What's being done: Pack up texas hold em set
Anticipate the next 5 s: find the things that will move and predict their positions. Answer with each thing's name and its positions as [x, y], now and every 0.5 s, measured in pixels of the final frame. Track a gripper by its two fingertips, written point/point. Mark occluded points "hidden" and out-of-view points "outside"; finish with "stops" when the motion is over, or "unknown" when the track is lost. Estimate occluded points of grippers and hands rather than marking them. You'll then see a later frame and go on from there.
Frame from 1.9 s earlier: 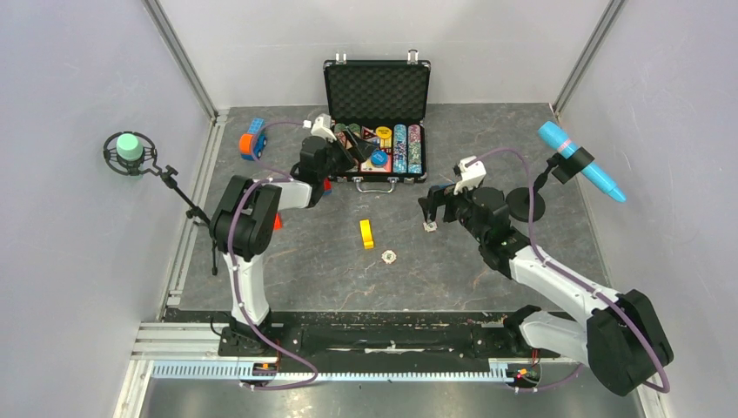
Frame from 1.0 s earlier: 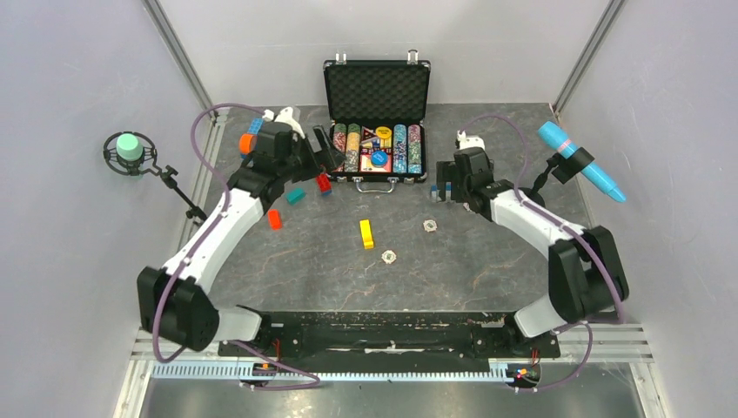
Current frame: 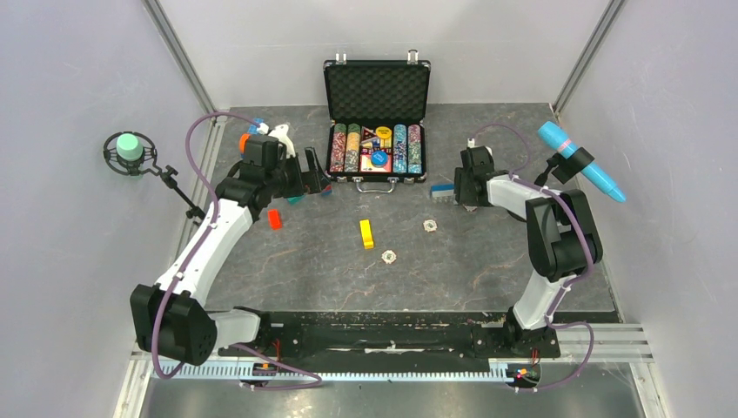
robot's right gripper: [461, 201]/[481, 202] [463, 201]/[480, 203] [466, 204]/[477, 205] [458, 211]/[469, 210] [430, 216]/[440, 213] [426, 220]/[436, 217] [426, 223]/[437, 220] [425, 224]/[436, 221] [423, 226]/[440, 221] [390, 247]/[410, 237] [380, 255]/[401, 242]

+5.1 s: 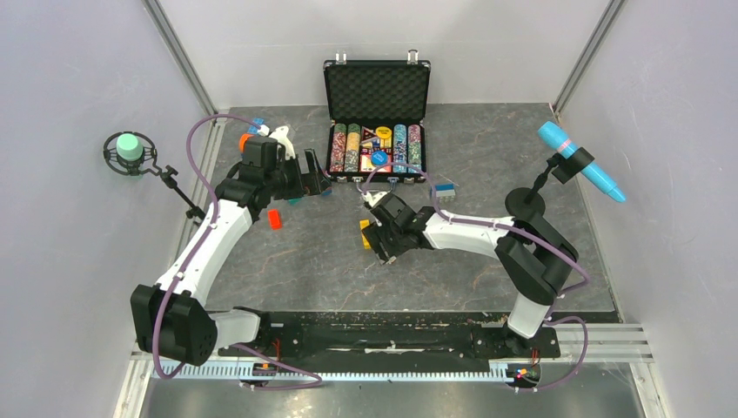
robot's right gripper: [379, 257]/[400, 244] [382, 259]/[398, 248] [385, 257]/[395, 250] [385, 245]/[395, 239] [414, 217]/[425, 213] [425, 223]/[436, 218] [423, 225]/[440, 219] [422, 226]/[442, 219] [422, 227]/[437, 221] stops

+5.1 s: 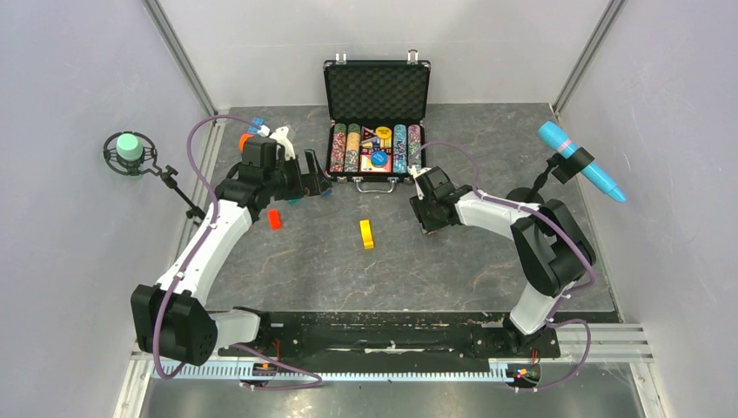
robot's left gripper: [301, 188]/[329, 184] [310, 189]/[335, 181] [338, 199]/[354, 187] [381, 203]/[387, 196] [391, 209]/[395, 203] [395, 214]/[399, 209] [397, 217]/[400, 213] [399, 217]/[401, 214] [400, 216]/[401, 216] [401, 215]/[401, 215] [393, 206]/[393, 206]
robot's right gripper: [425, 228]/[436, 223] [428, 225]/[439, 220] [421, 224]/[431, 217] [399, 235]/[405, 224] [399, 227]/[406, 216] [399, 222]/[406, 211] [400, 220]/[407, 209] [400, 220]/[407, 209] [399, 220]/[406, 208] [397, 220]/[407, 205] [413, 190]/[432, 178]

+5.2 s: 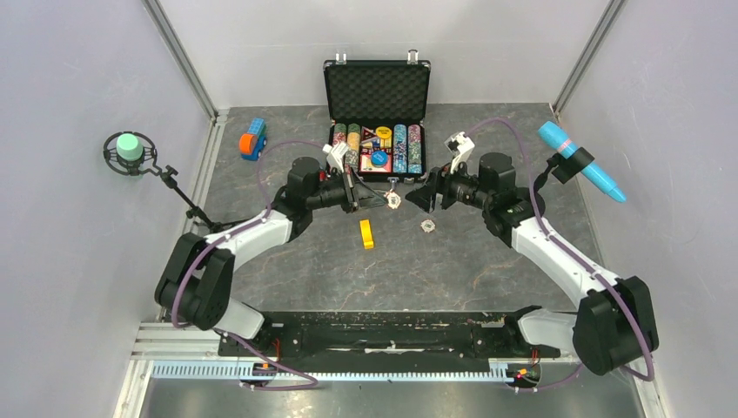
white poker chip: [393, 200] [392, 199] [394, 198] [394, 199] [395, 202] [396, 205] [403, 193] [370, 175] hidden hidden hidden
robot's left gripper: [387, 201]/[387, 201] [386, 201]/[386, 201] [390, 198]/[390, 198] [389, 201]/[389, 201] [390, 203]/[390, 203] [390, 204]/[391, 205] [376, 197]/[388, 198] [304, 189]/[328, 180] [284, 195]/[312, 187] stops
robot's right gripper: [406, 195]/[422, 185] [397, 202]/[402, 194] [397, 203]/[400, 198] [399, 197]/[401, 193] [400, 201]/[400, 198] [400, 200]/[400, 200] [407, 189]/[407, 188] [379, 173]/[380, 172] [344, 158]/[344, 157] [337, 159]/[337, 158] [336, 159]/[336, 158]

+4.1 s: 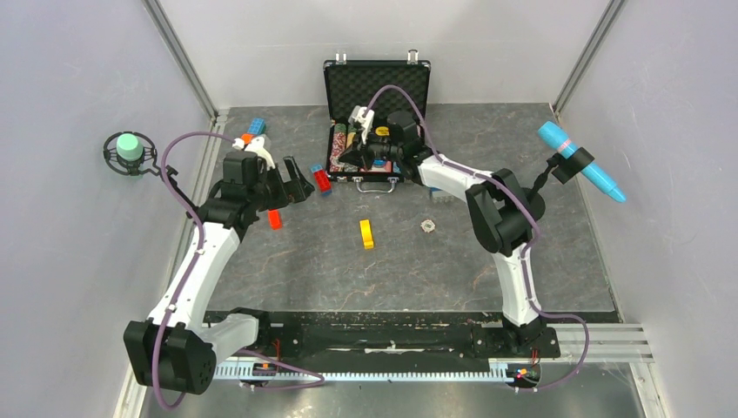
robot's right gripper: [340, 157]/[341, 157] [337, 161]/[337, 160] [335, 158]/[335, 158] [336, 160]/[336, 159] [339, 162]/[339, 161] [339, 164]/[341, 153] [345, 166]/[348, 153] [380, 150]/[388, 142] [410, 191]/[430, 187] [416, 222]/[437, 218] [420, 226]/[438, 221]

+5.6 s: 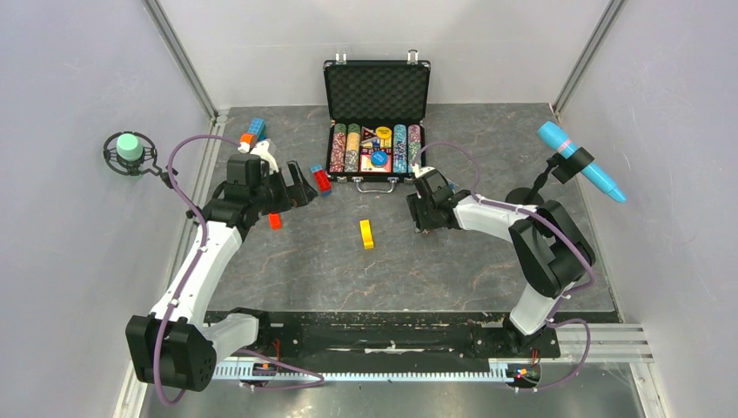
white poker chip: [428, 225] [428, 225] hidden hidden hidden [401, 210] hidden hidden hidden hidden hidden
robot's left gripper: [287, 201]/[315, 193] [288, 200]/[316, 193] [292, 199]/[319, 192] [325, 207]/[345, 195] [361, 212]/[377, 200] [377, 210]/[390, 199] [388, 210]/[396, 203] [396, 212]/[401, 207] stops
robot's right gripper: [418, 226]/[434, 221] [419, 227]/[433, 223] [422, 229]/[433, 225] [417, 220]/[427, 215] [408, 216]/[417, 209] [399, 214]/[407, 206] stops

